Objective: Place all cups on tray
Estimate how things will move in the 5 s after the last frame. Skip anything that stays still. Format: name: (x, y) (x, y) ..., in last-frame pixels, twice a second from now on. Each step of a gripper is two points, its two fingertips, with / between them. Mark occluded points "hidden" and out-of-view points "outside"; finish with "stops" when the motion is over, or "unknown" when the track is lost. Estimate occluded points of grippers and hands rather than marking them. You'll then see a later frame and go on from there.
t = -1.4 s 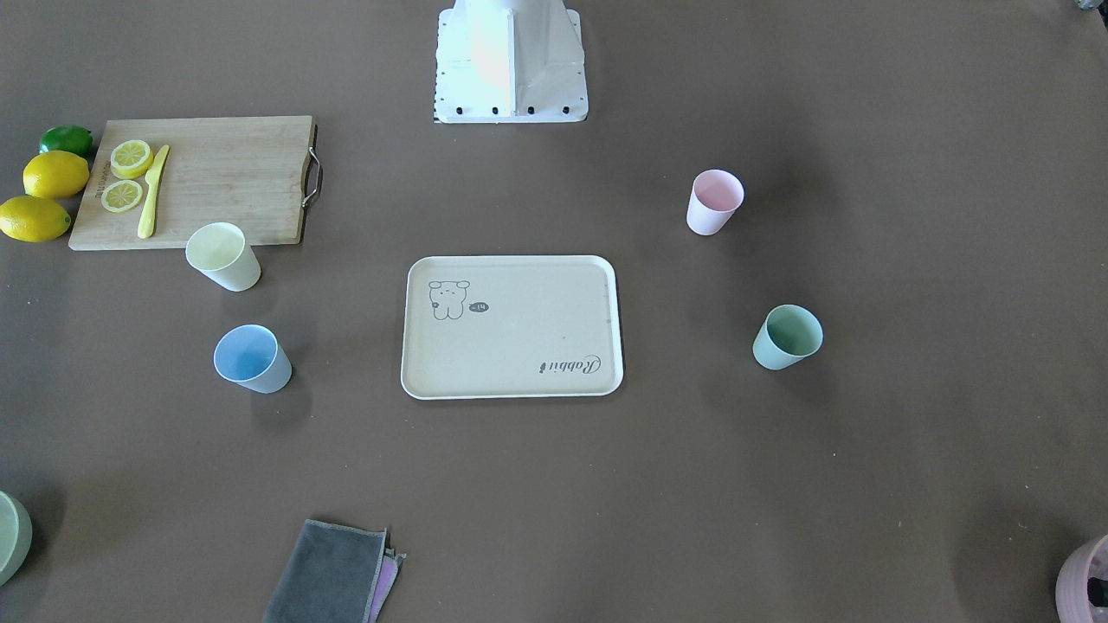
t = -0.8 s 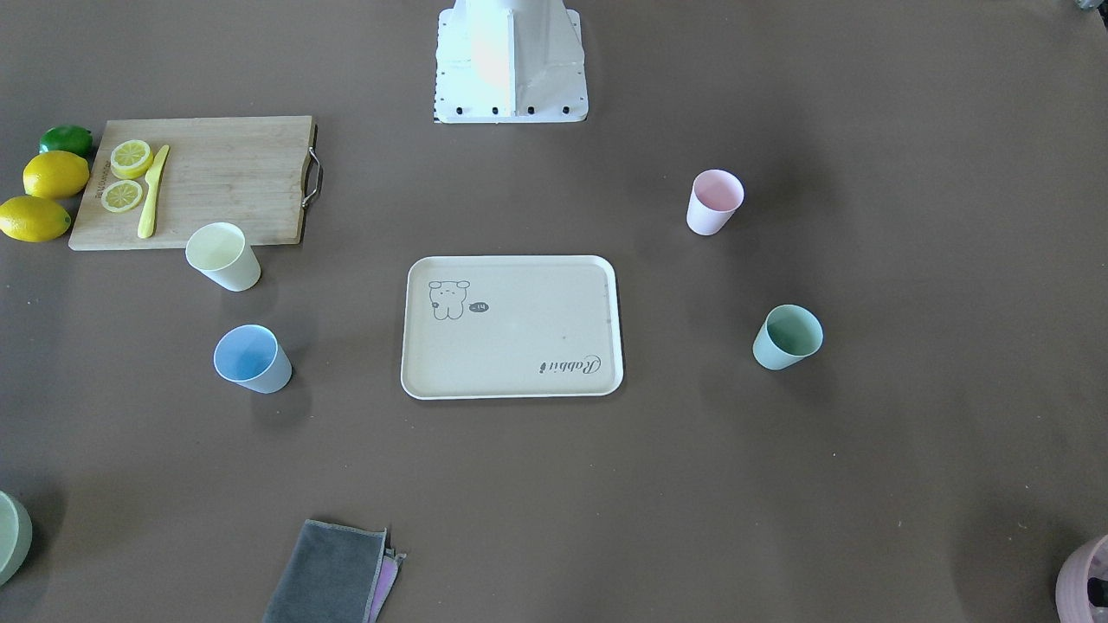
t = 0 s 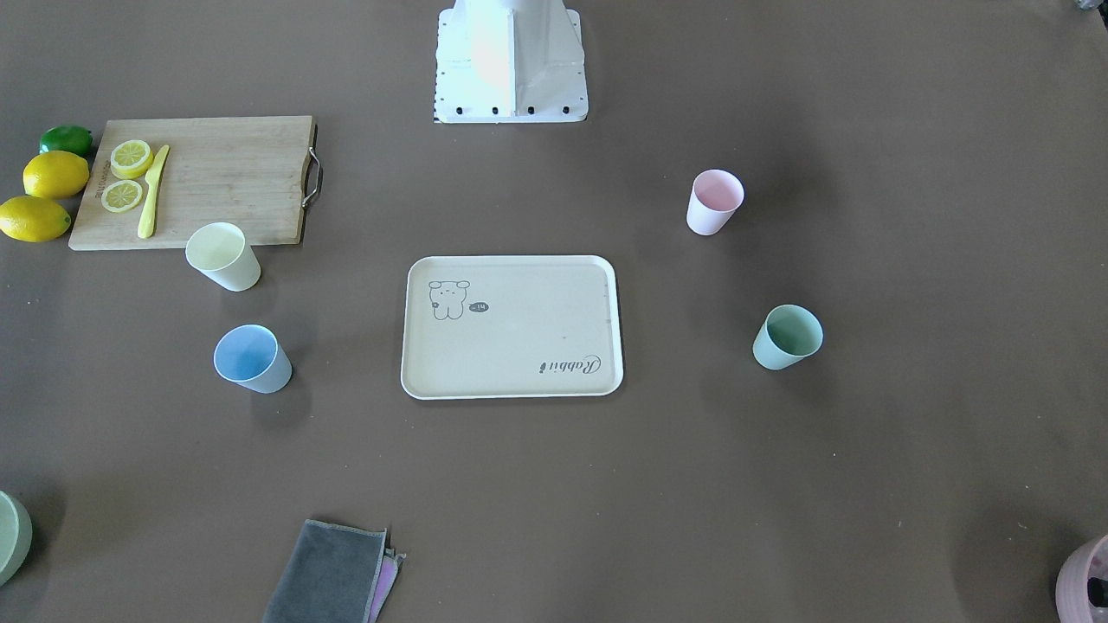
robot's left gripper: outside outside outside outside/(1105, 239) (1043, 259)/(986, 248) (990, 259)/(932, 245) stops
robot's right gripper: outside outside outside outside outside outside (157, 258)/(89, 263) (224, 249)/(158, 252) (222, 263)/(162, 266) (215, 268)/(198, 269) (230, 262)/(227, 262)

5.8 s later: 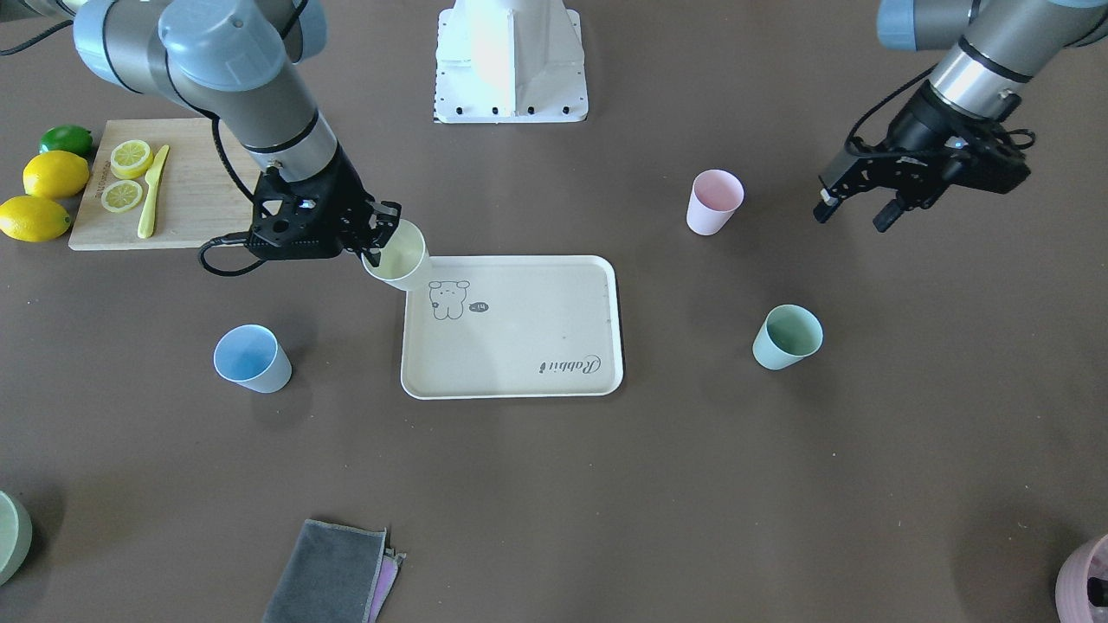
cream cup: (396, 254) (442, 274) stops
pink cup: (715, 201) (715, 201) (715, 201) (715, 201) (715, 201) (715, 201) (711, 198) (697, 191) (651, 216) (603, 244) (575, 264)
robot's left gripper: (877, 228)/(821, 219) (831, 182)/(771, 177) (805, 186)/(746, 184) (801, 186)/(742, 184) (789, 186)/(731, 183) (771, 203)/(717, 201) (748, 205)/(713, 203) (716, 194)/(715, 194) (661, 234)/(659, 234) (615, 250)/(614, 250) (590, 263)/(588, 263)
robot's right gripper: (371, 261)/(368, 261) (422, 282)/(419, 282) (426, 283)/(423, 283) (419, 286)/(416, 286) (437, 287)/(401, 287) (432, 283)/(364, 283) (381, 288)/(308, 289) (300, 304)/(222, 308) (199, 340)/(116, 346) (184, 372)/(104, 380) (204, 379)/(130, 387)

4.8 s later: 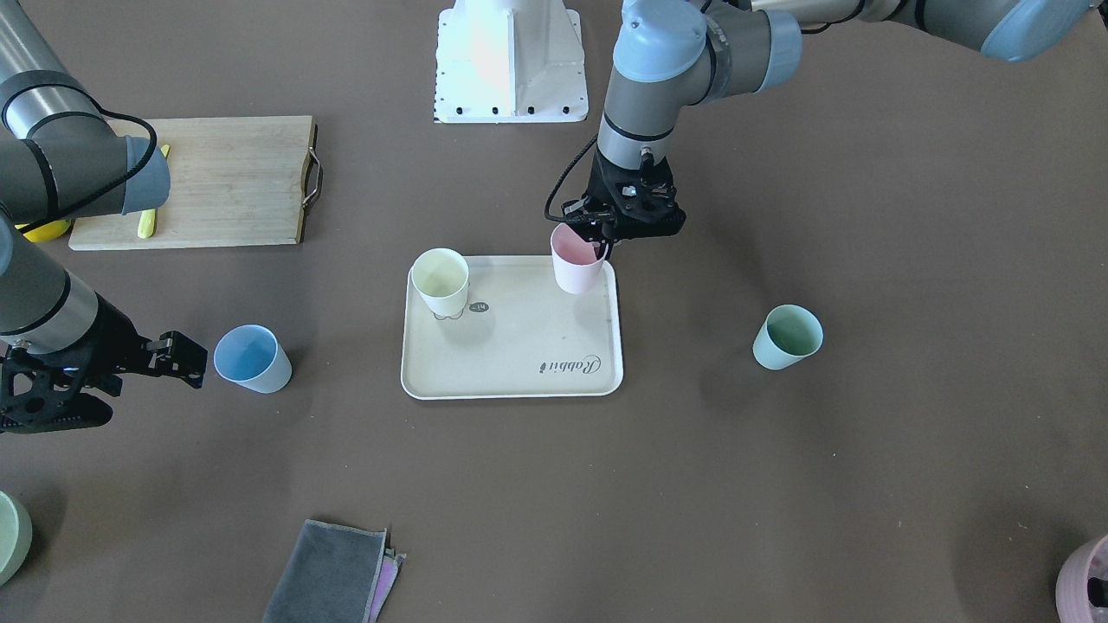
pink cup: (578, 258) (573, 270) (567, 282) (563, 291) stops
blue cup: (253, 358) (253, 358) (253, 358) (262, 357) (294, 353) (327, 349) (379, 344) (444, 338) (456, 334) stops
robot's left gripper: (603, 256)/(602, 256) (581, 272)/(580, 272) (584, 284)/(581, 285) (604, 275)/(555, 278) (619, 270)/(554, 270) (719, 300)/(646, 294) (851, 352)/(777, 338) (870, 372)/(799, 357) (857, 352)/(790, 340) (844, 341)/(782, 329) (819, 347)/(792, 341)
robot's right gripper: (195, 380)/(119, 388) (217, 374)/(144, 381) (247, 353)/(177, 360) (255, 348)/(193, 354) (247, 355)/(242, 356) (284, 352)/(282, 352) (380, 352)/(377, 352) (426, 337)/(424, 337) (445, 336)/(427, 337) (462, 349)/(397, 351) (446, 358)/(375, 360)

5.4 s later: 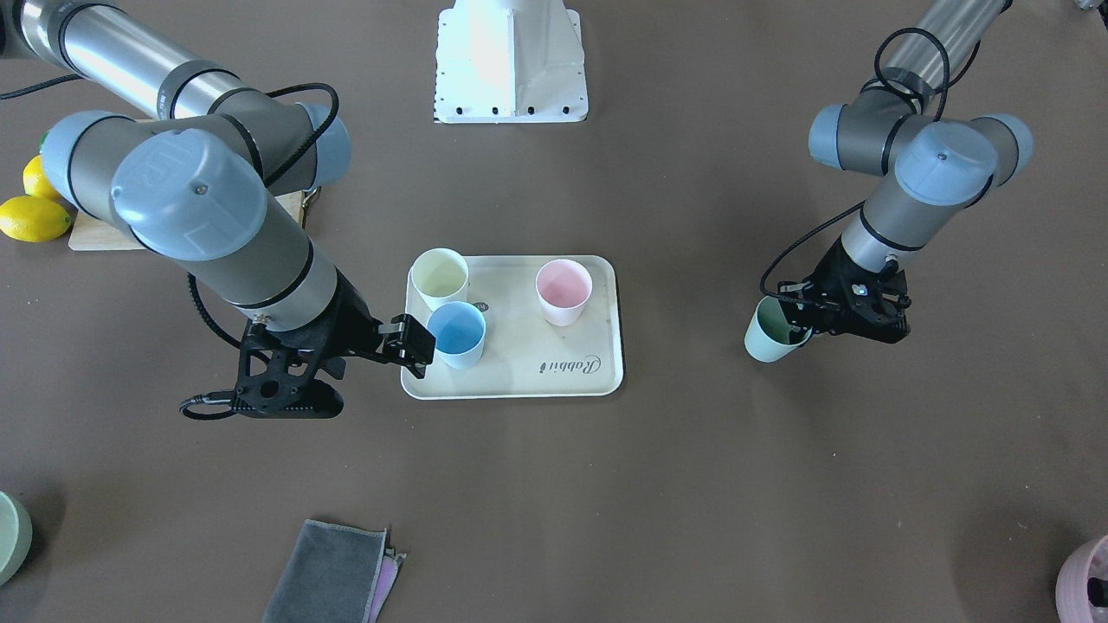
green cup: (777, 327) (702, 313) (658, 323) (617, 335) (576, 347) stops
robot's left gripper: (796, 341)/(794, 341) (733, 320)/(731, 320) (608, 336)/(605, 336) (593, 344)/(590, 344) (610, 351)/(590, 351) (746, 360)/(674, 354) (940, 345)/(866, 336) (1052, 326)/(978, 323) outside outside outside
robot's right gripper: (417, 370)/(343, 371) (333, 357)/(257, 363) (231, 355)/(154, 366) (193, 356)/(115, 367) (172, 357)/(94, 366) (106, 338)/(26, 349) outside outside outside outside outside

